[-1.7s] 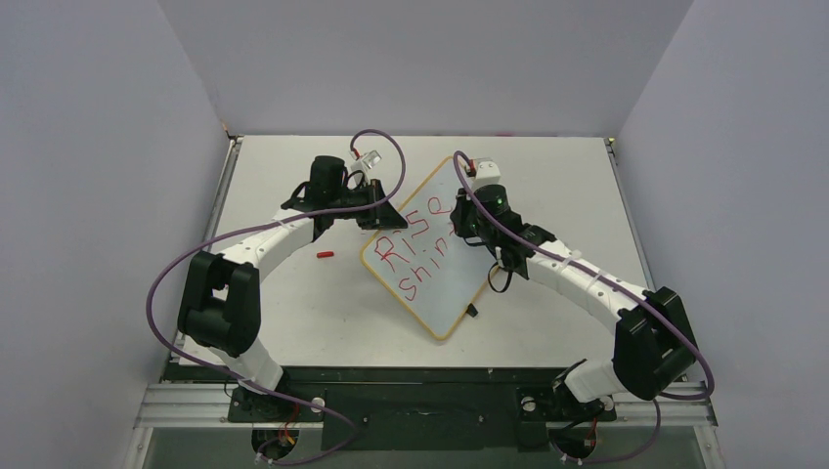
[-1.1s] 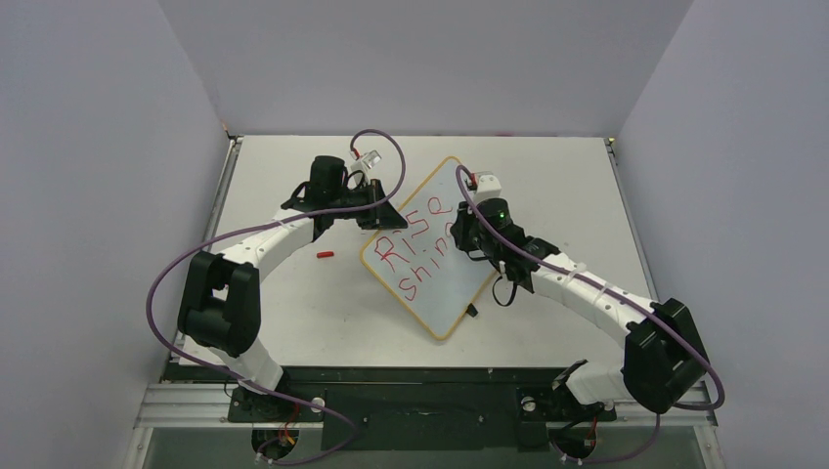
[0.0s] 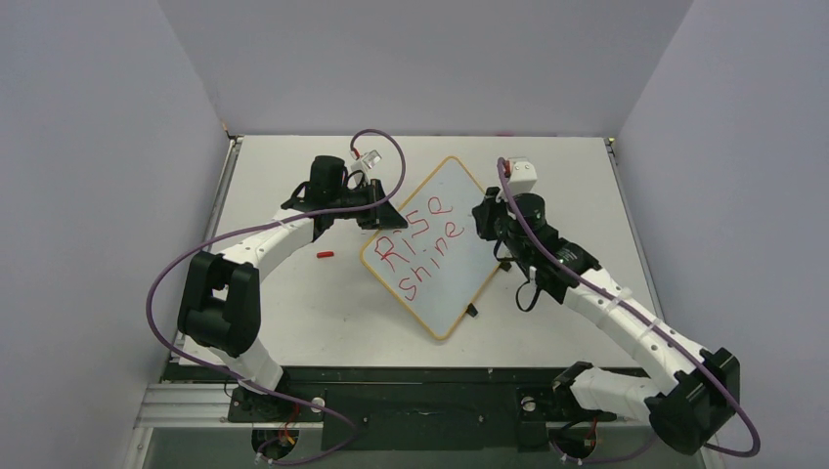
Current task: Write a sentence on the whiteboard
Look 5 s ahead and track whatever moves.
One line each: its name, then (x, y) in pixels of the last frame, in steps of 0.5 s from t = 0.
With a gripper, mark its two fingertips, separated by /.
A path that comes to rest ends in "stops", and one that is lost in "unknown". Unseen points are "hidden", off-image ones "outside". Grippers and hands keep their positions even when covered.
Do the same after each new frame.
red marker pen: (482, 215) (492, 241) (491, 258) (481, 257) (462, 273) (456, 280) (451, 286) (448, 289) (446, 292) stops
robot's right gripper: (476, 210)/(480, 209) (487, 240)/(491, 239) (483, 250)/(487, 250) (474, 251)/(478, 250) (454, 267)/(457, 266) (448, 276)/(452, 274) (443, 284)/(446, 281) (441, 285)/(444, 283) (438, 289)/(441, 287) stops

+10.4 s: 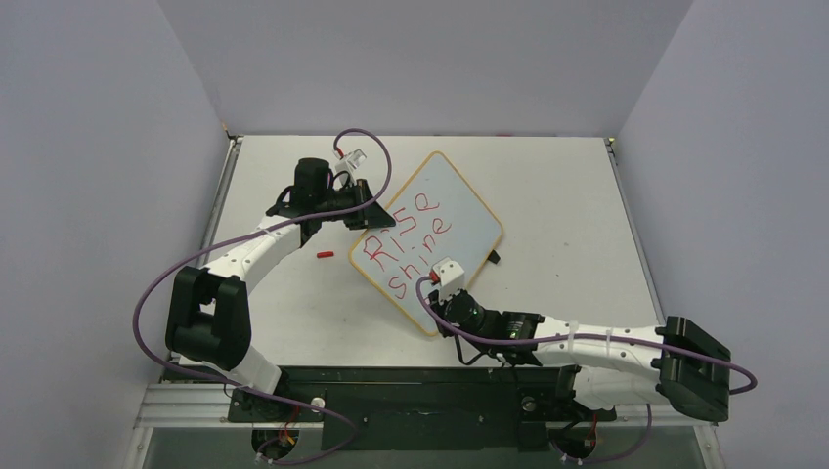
red marker pen: (435, 306) (444, 297) (442, 290) (437, 285) (438, 288) (444, 295) (446, 298) (445, 294) (442, 285) (440, 280) (442, 277)
robot's right gripper: (430, 309)/(434, 306) (440, 290)/(443, 288) (436, 285)/(440, 283) (432, 280)/(435, 278) (432, 281)/(436, 280) (438, 289)/(442, 287) (441, 295)/(445, 294) (439, 291)/(443, 289) (435, 282)/(439, 280) (435, 274)/(439, 273) (439, 274)/(443, 272)

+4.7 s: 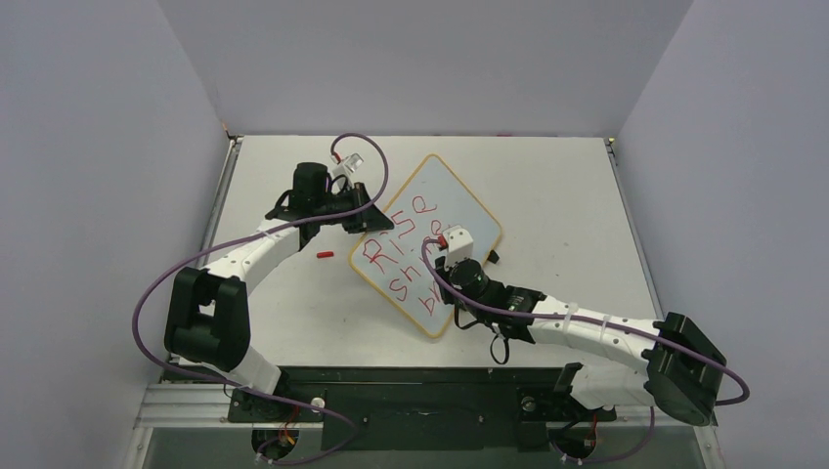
red marker pen: (440, 279) (443, 276) (443, 275) (447, 276) (453, 281) (448, 277) (446, 270) (440, 266) (440, 266) (443, 264) (451, 257)
robot's right gripper: (437, 275)/(441, 273) (440, 274)/(443, 272) (441, 272)/(445, 270) (443, 273)/(447, 272) (448, 278)/(451, 277) (446, 273)/(450, 272) (443, 268)/(447, 266) (435, 265)/(438, 263) (435, 266)/(439, 264) (437, 266)/(440, 264) (449, 253)/(453, 252)

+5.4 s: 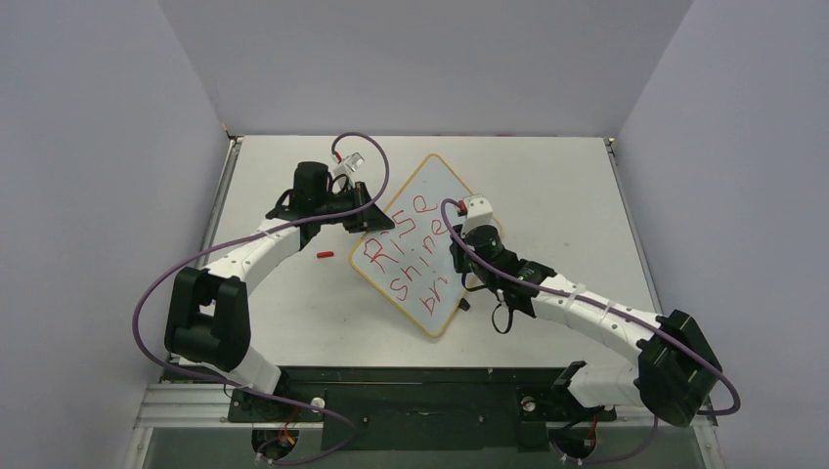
red marker pen: (457, 250) (453, 249) (450, 252) (449, 258) (448, 257) (447, 253) (448, 251) (453, 257) (461, 269) stops
robot's right gripper: (452, 247)/(456, 246) (448, 247)/(451, 245) (443, 247)/(447, 246) (443, 252)/(447, 251) (445, 261)/(448, 260) (446, 255)/(450, 254) (441, 248)/(445, 246) (448, 256)/(451, 255) (456, 267)/(460, 266) (454, 274)/(458, 273) (451, 272)/(455, 271)

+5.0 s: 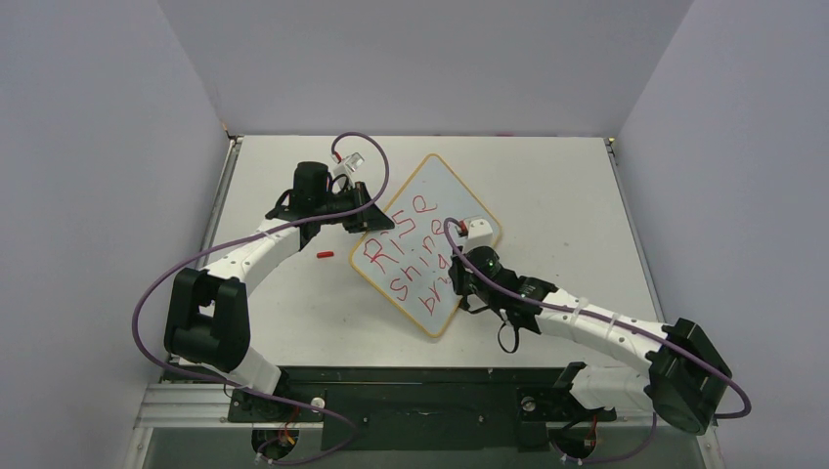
red marker pen: (456, 272) (453, 245) (458, 237) (460, 234) (454, 236) (455, 241) (464, 254) (464, 254) (457, 242) (459, 236) (461, 234)
robot's right gripper: (451, 271)/(455, 270) (450, 242)/(454, 241) (455, 235)/(459, 234) (455, 232)/(459, 231) (446, 235)/(450, 234) (449, 239)/(453, 238) (459, 254)/(462, 253) (458, 254)/(462, 253) (451, 241)/(454, 240) (451, 234)/(455, 234) (455, 234)/(459, 233)

